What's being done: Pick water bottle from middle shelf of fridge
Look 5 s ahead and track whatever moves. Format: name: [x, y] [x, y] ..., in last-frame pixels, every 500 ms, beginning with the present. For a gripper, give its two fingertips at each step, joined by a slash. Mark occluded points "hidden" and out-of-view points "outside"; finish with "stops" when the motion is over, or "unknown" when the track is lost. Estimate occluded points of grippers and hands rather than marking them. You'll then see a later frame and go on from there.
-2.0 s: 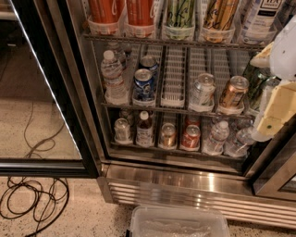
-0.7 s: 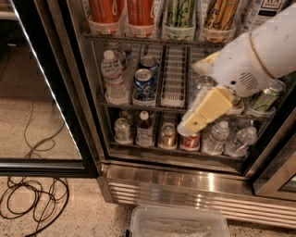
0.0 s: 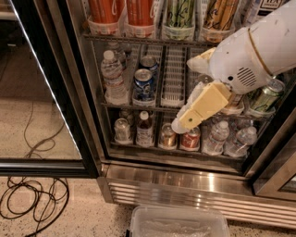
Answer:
robot gripper with yellow fingers: [175, 128]/[188, 63] [152, 139]/[172, 75] [121, 151]/[148, 88] [115, 144]/[147, 83] [112, 144]/[146, 84] [102, 155]/[142, 98] [92, 166]/[139, 112] [90, 166]/[138, 113] [84, 163]/[136, 115] [82, 155]/[137, 110] [80, 146]/[137, 105]

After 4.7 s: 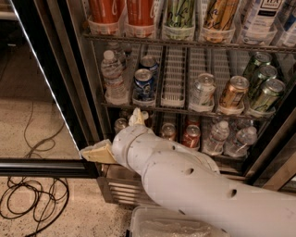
robot gripper with yellow fingers: [81, 153]/[137, 109] [79, 143]/[137, 103] [78, 133]/[136, 98] [79, 125]/[140, 92] [79, 122]/[140, 91] [79, 116]/[141, 88] [79, 110]/[142, 85] [78, 101]/[129, 81] [75, 97]/[123, 79] [76, 93]/[122, 78] [77, 90]/[121, 77]

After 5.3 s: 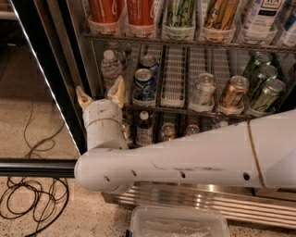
robot gripper with yellow fingers: [78, 87]/[121, 76] [81, 84]/[123, 73] [85, 82]/[126, 71] [89, 80]/[128, 70] [91, 79]/[127, 69] [92, 78]/[127, 69] [93, 79]/[126, 68] [94, 78]/[125, 68] [97, 77]/[122, 69] [96, 78]/[120, 69] [94, 77]/[119, 68]

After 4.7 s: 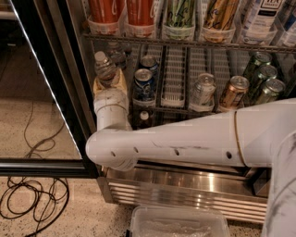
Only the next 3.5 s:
clear water bottle with white cap: [109, 77] [108, 77] [106, 77] [109, 77] [118, 76] [124, 77] [122, 79] [121, 80]
clear water bottle with white cap: [117, 64] [117, 65] [117, 65] [115, 70] [113, 75] stops
robot gripper with yellow fingers: [96, 78]/[120, 69] [93, 77]/[118, 67] [91, 75]/[116, 65] [93, 75]/[120, 65] [103, 76]/[130, 65] [108, 78]/[136, 68] [105, 81]/[134, 71] [104, 82]/[133, 72]

